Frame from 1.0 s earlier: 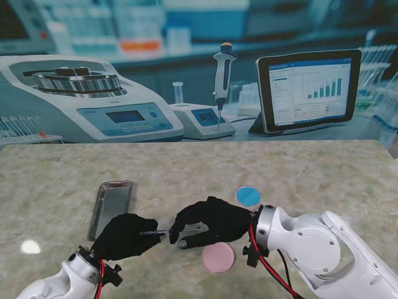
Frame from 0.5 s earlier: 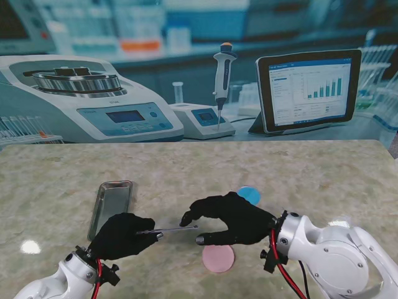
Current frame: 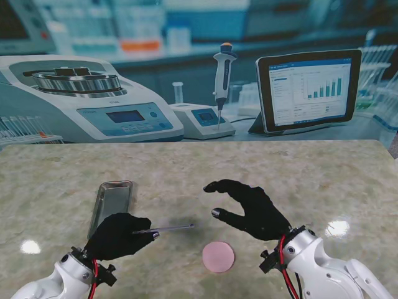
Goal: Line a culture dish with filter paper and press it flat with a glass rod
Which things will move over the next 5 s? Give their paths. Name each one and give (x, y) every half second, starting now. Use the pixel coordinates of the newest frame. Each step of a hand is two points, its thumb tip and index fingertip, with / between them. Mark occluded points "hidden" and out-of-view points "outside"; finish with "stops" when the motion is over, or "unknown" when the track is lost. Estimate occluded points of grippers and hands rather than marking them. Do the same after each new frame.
glass rod: (163, 229) (157, 227) (137, 215) (119, 209) (106, 212) (96, 218) (93, 223) (92, 229) (93, 230) stops
left hand: (157, 234)/(149, 224) (152, 232)/(144, 222) (132, 221)/(124, 213) (114, 214)/(106, 206) (100, 218)/(94, 210) (92, 223)/(85, 216) (88, 228)/(82, 220) (87, 233)/(81, 225) stops
right hand: (213, 212)/(205, 189) (211, 216)/(209, 196) (210, 215)/(209, 194) (213, 214)/(212, 192) (215, 213)/(214, 192) stops

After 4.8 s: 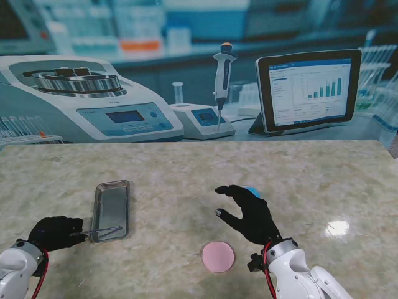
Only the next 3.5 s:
left hand: (86, 236)/(82, 223) (86, 235)/(77, 226) (86, 227)/(80, 213) (106, 225)/(104, 199) (132, 231)/(131, 198) (158, 239)/(156, 202) (163, 234)/(160, 198) (164, 225)/(158, 193)
right hand: (216, 212)/(216, 191) (216, 212)/(215, 191) (216, 212)/(215, 191) (213, 212)/(213, 189) (209, 213)/(209, 187) (204, 214)/(205, 185) (202, 217)/(202, 187) (200, 221)/(200, 189)

